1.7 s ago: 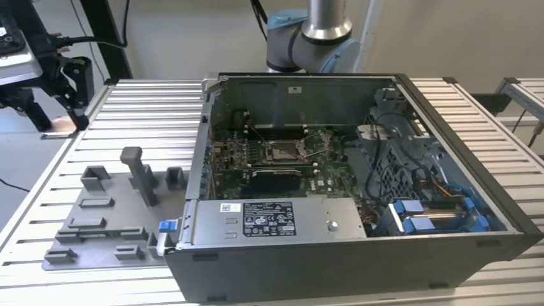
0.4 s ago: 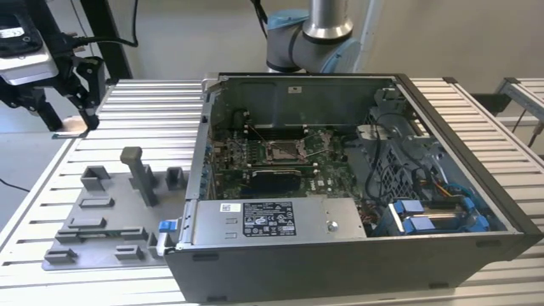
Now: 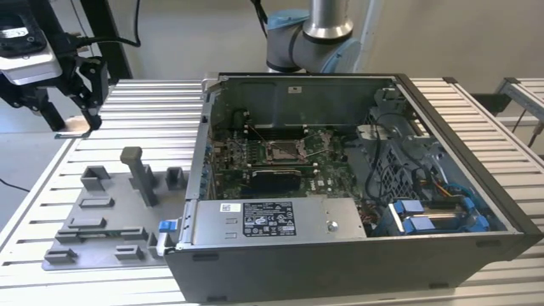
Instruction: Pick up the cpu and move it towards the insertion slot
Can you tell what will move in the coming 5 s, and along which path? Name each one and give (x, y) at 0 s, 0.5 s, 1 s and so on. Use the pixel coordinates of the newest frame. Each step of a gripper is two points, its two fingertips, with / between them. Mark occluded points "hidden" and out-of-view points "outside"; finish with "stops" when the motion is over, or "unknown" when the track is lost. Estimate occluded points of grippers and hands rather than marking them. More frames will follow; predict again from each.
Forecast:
square silver CPU chip: (75, 127) (81, 127) (88, 126) (94, 126) (96, 126) (99, 126) (102, 126) (104, 126) (108, 125) (114, 125) (123, 125)
gripper: (81, 126)/(81, 126) (87, 126)/(87, 126) (93, 126)/(93, 126) (99, 126)/(99, 126) (104, 126)/(104, 126) (109, 126)/(109, 126) (109, 126)/(109, 126) (110, 126)/(110, 126) (114, 126)/(114, 126) (119, 126)/(119, 126) (128, 126)/(128, 126)

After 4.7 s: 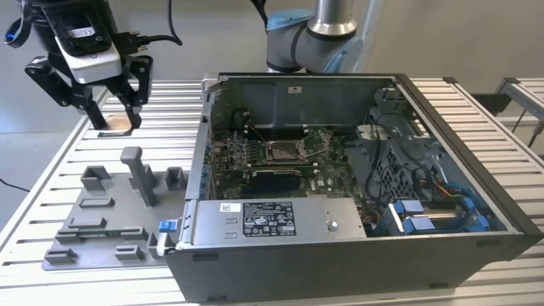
square silver CPU chip: (116, 125) (127, 124) (137, 124) (148, 124) (158, 123) (165, 123) (173, 123) (179, 122) (184, 122) (191, 122) (198, 122)
gripper: (122, 126)/(122, 126) (132, 126)/(132, 126) (144, 126)/(144, 126) (154, 126)/(154, 126) (163, 126)/(163, 126) (171, 126)/(171, 126) (178, 126)/(178, 126) (183, 126)/(183, 126) (188, 126)/(188, 126) (195, 126)/(195, 126) (203, 126)/(203, 126)

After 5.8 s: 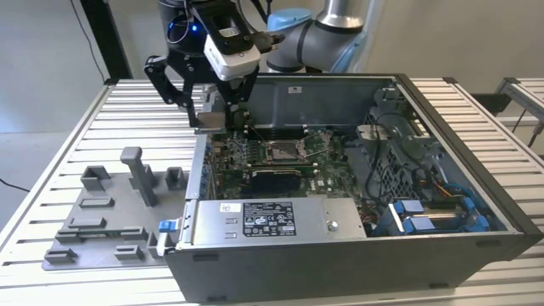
square silver CPU chip: (211, 122) (217, 122) (224, 121) (232, 121) (237, 121) (243, 121) (249, 121) (254, 121) (260, 121) (265, 121) (271, 121)
gripper: (214, 126)/(214, 126) (221, 126)/(221, 126) (228, 126)/(228, 126) (234, 126)/(234, 126) (240, 126)/(240, 126) (246, 126)/(246, 126) (251, 126)/(251, 126) (256, 126)/(256, 126) (261, 126)/(261, 126) (266, 126)/(266, 126) (273, 126)/(273, 126)

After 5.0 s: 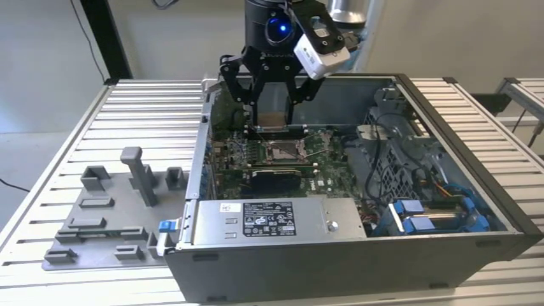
square silver CPU chip: (271, 121) (279, 120) (284, 120) (288, 120) (291, 120) (291, 119) (291, 117) (291, 116) stops
gripper: (273, 126)/(273, 126) (279, 126)/(279, 126) (286, 126)/(286, 126) (291, 127)/(291, 127) (291, 127)/(291, 127) (291, 126)/(291, 126) (291, 124)/(291, 124) (291, 122)/(291, 122) stops

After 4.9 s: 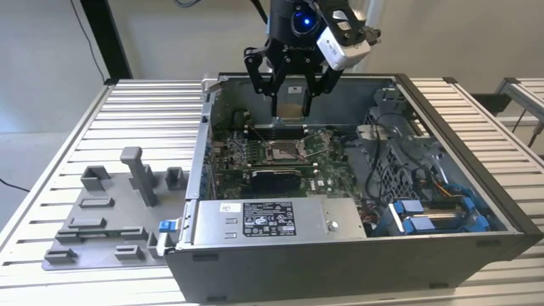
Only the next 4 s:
square silver CPU chip: (290, 112) (290, 112) (290, 110) (289, 107) (289, 101) (290, 95) (291, 91) (292, 88) (293, 85)
gripper: (290, 118)/(290, 118) (290, 118)/(290, 118) (289, 117)/(289, 117) (289, 113)/(289, 113) (288, 106)/(288, 106) (290, 100)/(290, 100) (291, 95)/(291, 95) (292, 91)/(292, 91) (293, 87)/(293, 87)

